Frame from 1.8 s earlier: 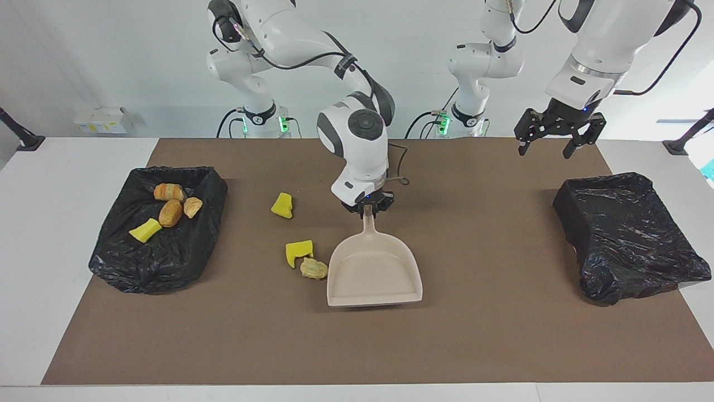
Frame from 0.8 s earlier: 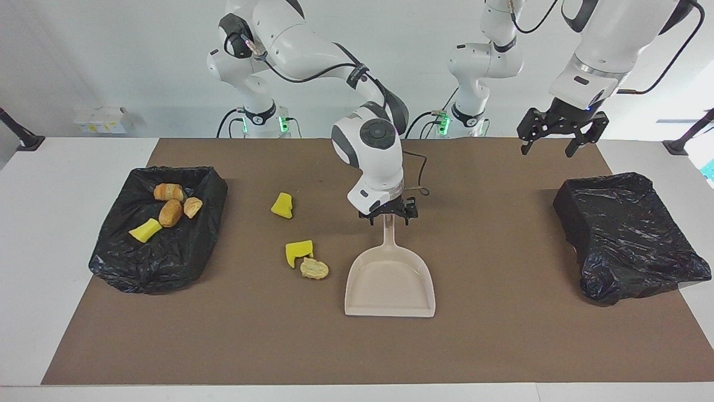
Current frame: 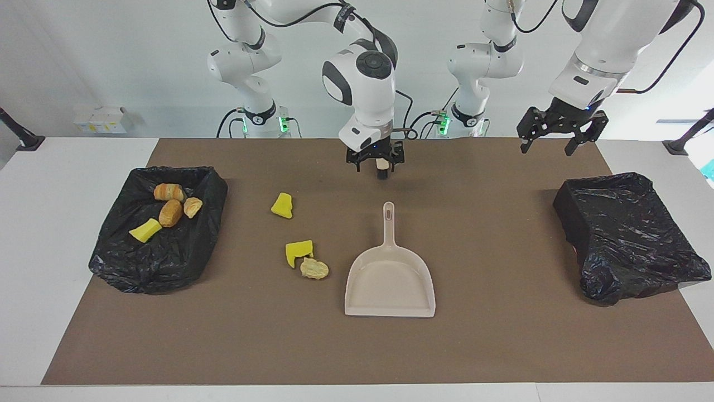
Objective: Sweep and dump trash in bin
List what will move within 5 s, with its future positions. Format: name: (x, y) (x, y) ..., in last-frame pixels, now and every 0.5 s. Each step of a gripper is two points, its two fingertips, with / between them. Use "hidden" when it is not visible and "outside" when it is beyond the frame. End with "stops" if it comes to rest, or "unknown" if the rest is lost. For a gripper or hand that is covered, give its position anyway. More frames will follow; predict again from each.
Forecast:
beige hand brush: (382, 154) (382, 154) (382, 154) (382, 154) (382, 154) (375, 157) (360, 168) (325, 181) (301, 185) (264, 191) (260, 189)
robot's left gripper: (526, 150)/(567, 152) (529, 150)/(570, 151) (529, 150)/(570, 151) (529, 150)/(570, 151) (522, 148)/(563, 150) (462, 163)/(499, 168) (432, 171)/(466, 177) (400, 192)/(433, 198) (380, 204)/(412, 208) (374, 213)/(405, 216) (363, 217)/(393, 220)
robot's right gripper: (361, 173)/(392, 172) (358, 141)/(386, 143) (364, 127)/(391, 127) (371, 126)/(395, 126) (370, 123)/(391, 125) (376, 129)/(383, 130) (367, 143)/(374, 145) (339, 150)/(346, 152) (302, 155)/(309, 158) (274, 159)/(281, 163) (268, 155)/(275, 157)

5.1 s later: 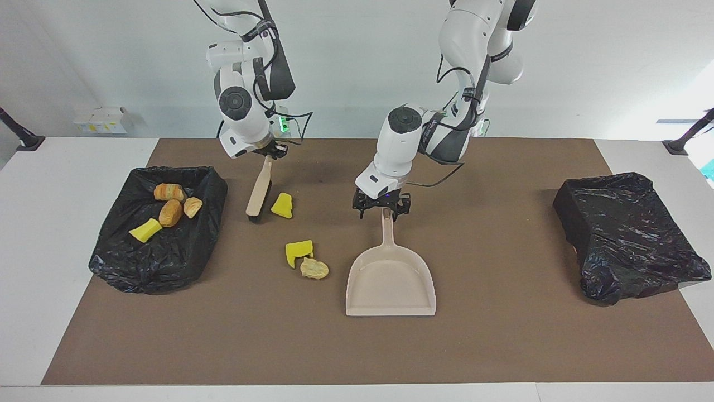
beige dustpan: (390, 277) (386, 277) (384, 280) (398, 281) (417, 272) (416, 245) (407, 231) (398, 223) stops
beige hand brush: (260, 189) (270, 195) (284, 204) (301, 210) (305, 210) (287, 223) (273, 240) (272, 257) (311, 254) (342, 242) (373, 218)
yellow sponge chunk: (282, 205) (285, 209) (298, 218) (316, 225) (323, 226) (325, 227) (325, 227) (326, 226) (331, 221) (340, 216) (341, 213)
notched yellow sponge piece: (298, 251) (298, 251) (299, 252) (302, 253) (307, 253) (292, 251) (292, 251) (298, 250) (328, 244) (354, 231) (372, 204)
bread slice: (314, 268) (314, 268) (314, 268) (314, 270) (316, 273) (319, 274) (319, 274) (323, 273) (341, 273) (362, 267) (377, 252)
robot's left gripper: (362, 218)/(393, 221) (368, 222)/(387, 224) (381, 227)/(392, 228) (416, 224)/(426, 228) (465, 219)/(474, 227) (467, 214)/(470, 224) (453, 204)/(456, 213) (449, 212)/(451, 221) stops
robot's right gripper: (268, 156)/(276, 157) (279, 163)/(286, 165) (294, 174)/(302, 176) (316, 180)/(324, 181) (309, 176)/(317, 177) (286, 187)/(295, 188) (259, 218)/(268, 217) (264, 223)/(272, 222) (292, 223)/(300, 221) (332, 211)/(339, 208) (353, 191)/(361, 188)

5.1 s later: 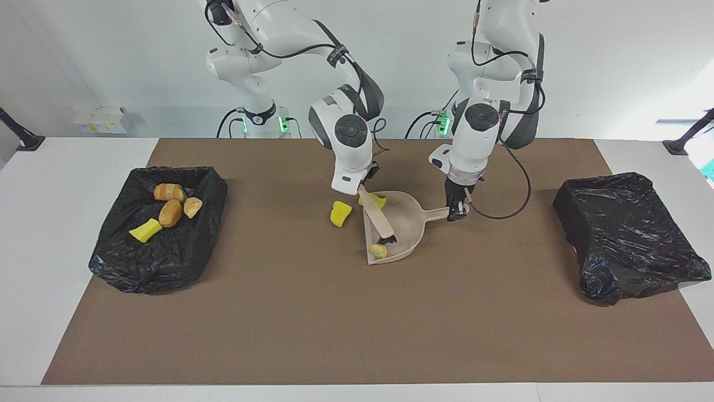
beige dustpan: (397, 224) (397, 223) (397, 223) (398, 222) (399, 219) (403, 219) (404, 219) (426, 223) (488, 228) (565, 229) (630, 228)
beige hand brush: (376, 214) (346, 200) (309, 201) (313, 200) (347, 198) (363, 197) (359, 188) (366, 177) (379, 172) stops
yellow sponge chunk: (340, 213) (340, 213) (340, 213) (340, 213) (364, 211) (383, 214) (386, 216) (408, 220) (468, 226) (545, 230) (608, 229)
notched yellow sponge piece: (374, 201) (366, 203) (365, 202) (366, 201) (378, 197) (392, 201) (395, 202) (415, 204) (470, 208) (541, 210) (599, 209)
bread slice: (378, 250) (394, 240) (391, 237) (390, 235) (390, 231) (395, 233) (397, 234) (421, 238) (488, 244) (572, 245) (640, 241)
robot's left gripper: (449, 212)/(451, 221) (449, 212)/(451, 220) (449, 212)/(451, 220) (449, 212)/(451, 220) (451, 212)/(451, 221) (457, 215)/(457, 223) (454, 215)/(456, 223) (476, 218)/(478, 227) (547, 210)/(553, 219) (615, 195)/(625, 204) (679, 184)/(692, 191)
robot's right gripper: (354, 189)/(361, 186) (326, 168)/(334, 165) (300, 172)/(308, 171) (309, 169)/(316, 169) (345, 171)/(352, 171) (372, 169)/(379, 169) (358, 157)/(366, 157) (366, 143)/(373, 143) (373, 145)/(380, 145) (366, 146)/(387, 146) (351, 145)/(380, 143)

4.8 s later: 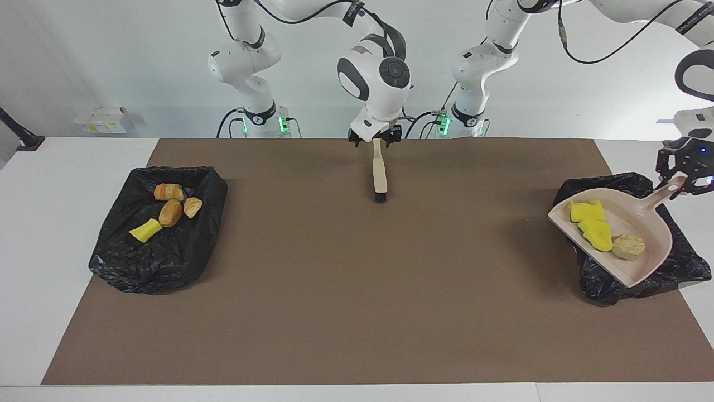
beige dustpan: (617, 231) (658, 220) (673, 212) (686, 210) (691, 211) (705, 208) (691, 212) (633, 216) (555, 223) (473, 235) (423, 250)
yellow sponge chunk: (596, 232) (633, 223) (635, 215) (626, 215) (628, 220) (628, 222) (628, 222) hidden (628, 222) stops
notched yellow sponge piece: (587, 211) (625, 203) (643, 195) (658, 194) (660, 198) (666, 229) (661, 245) stops
bread slice: (628, 246) (666, 232) (650, 228) (614, 233) (604, 235) (601, 236) (601, 236) hidden (601, 236) stops
robot's left gripper: (661, 188)/(673, 196) (710, 170)/outside outside outside outside outside outside (687, 171)/(698, 181) (583, 182)/(592, 190) (503, 184)/(513, 190) (437, 195)/(448, 198)
robot's right gripper: (358, 146)/(386, 146) (326, 144)/(358, 138) (282, 149)/(317, 139) (232, 155)/(273, 148) (173, 153)/(218, 151) (157, 145)/(199, 147) (164, 139)/(204, 142) stops

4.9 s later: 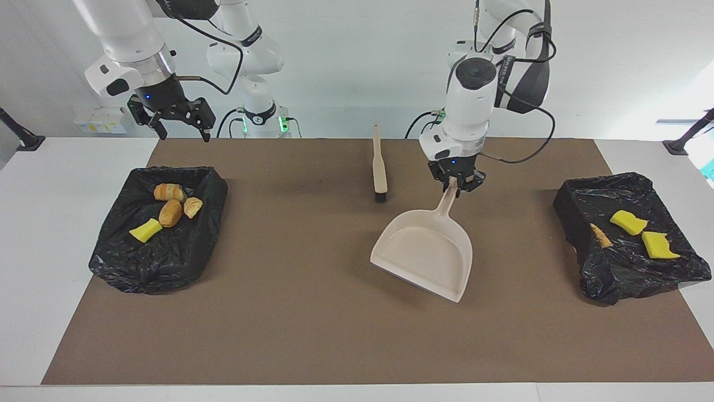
beige dustpan: (425, 248) (411, 260) (397, 271) (381, 280) stops
robot's left gripper: (447, 192)/(458, 196) (412, 212)/(422, 214) (387, 219)/(398, 220) (376, 225)/(387, 226) (380, 227)/(403, 231) (412, 224)/(445, 228) (467, 200)/(502, 202) (511, 158)/(548, 161) (520, 119)/(558, 122) (528, 122)/(568, 125) (528, 122)/(568, 125)

